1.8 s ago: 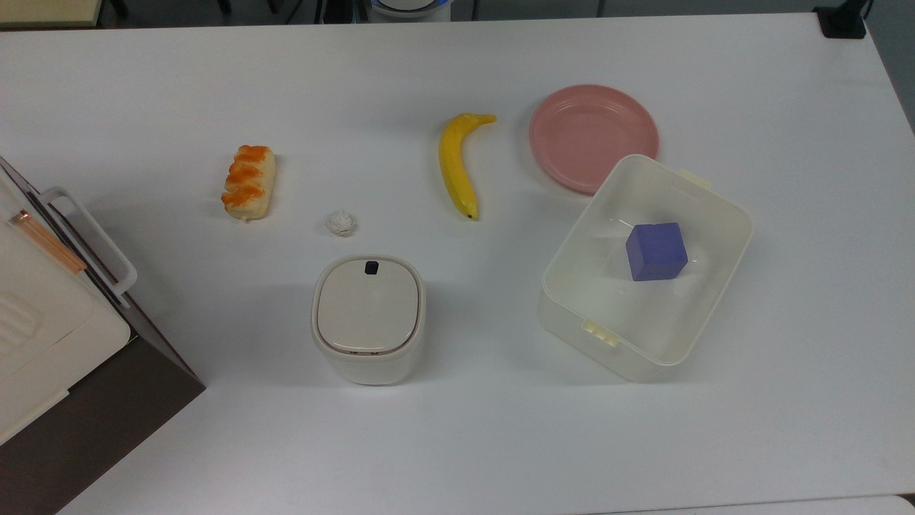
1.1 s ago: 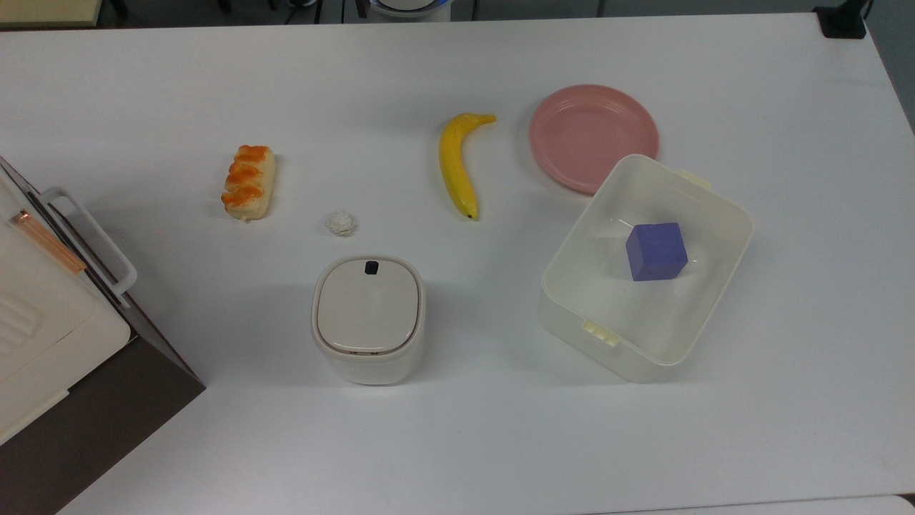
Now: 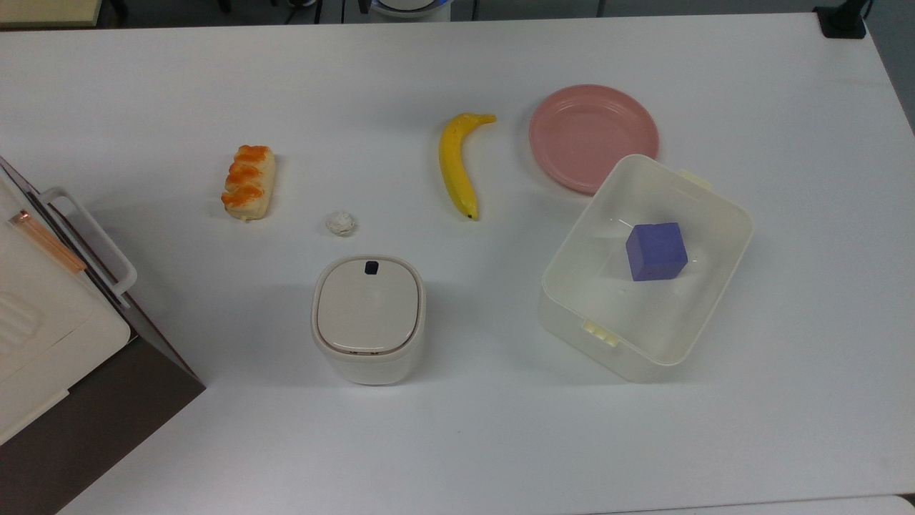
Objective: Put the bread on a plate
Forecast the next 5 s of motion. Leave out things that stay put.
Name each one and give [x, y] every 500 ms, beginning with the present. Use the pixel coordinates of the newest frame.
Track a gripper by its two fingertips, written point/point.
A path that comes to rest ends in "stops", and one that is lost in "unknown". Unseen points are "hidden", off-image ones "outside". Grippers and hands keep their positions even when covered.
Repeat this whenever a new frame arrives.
golden bread roll: [249, 183] [249, 183] [249, 183] [249, 183] [249, 183] [249, 183] [253, 185] [255, 187] [255, 188] [256, 189] [281, 183]
gripper: [280, 1]/[361, 9] outside/[353, 8] outside/[342, 9] [242, 20]/[320, 39] [193, 80]/[264, 103] [173, 120]/[239, 136] [196, 156]/[259, 167] [192, 157]/[256, 169] [208, 166]/[271, 176] [224, 176]/[278, 182] [238, 180]/[253, 182]

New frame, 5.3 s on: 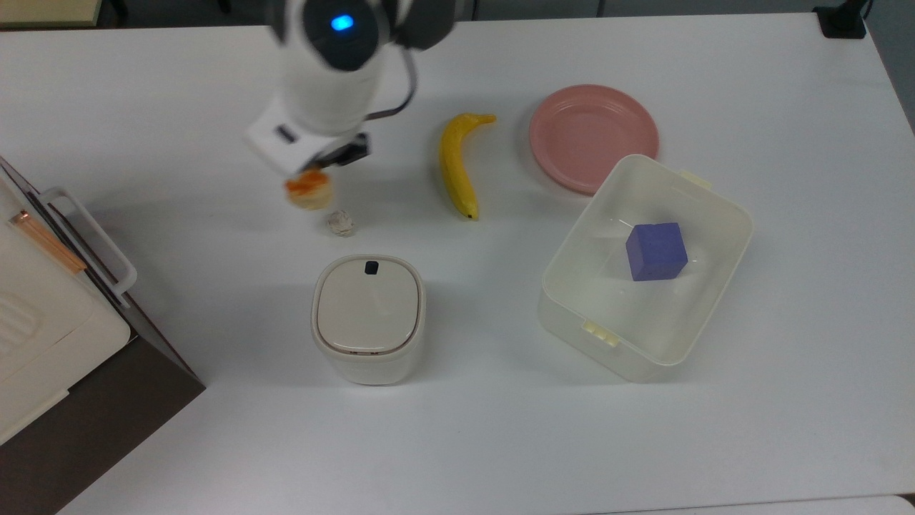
golden bread roll: [316, 173] [493, 146] [565, 115] [569, 114] [567, 117] [574, 119] stops
gripper: [302, 165]/[315, 166] [485, 143]/[493, 143] [562, 113]/[568, 113] [571, 108]/[577, 107] [565, 104]/[597, 104] [541, 110]/[593, 114] [366, 46]/[443, 66] [269, 6]/[344, 31] [256, 5]/[336, 20] outside/[349, 8] outside/[359, 10]

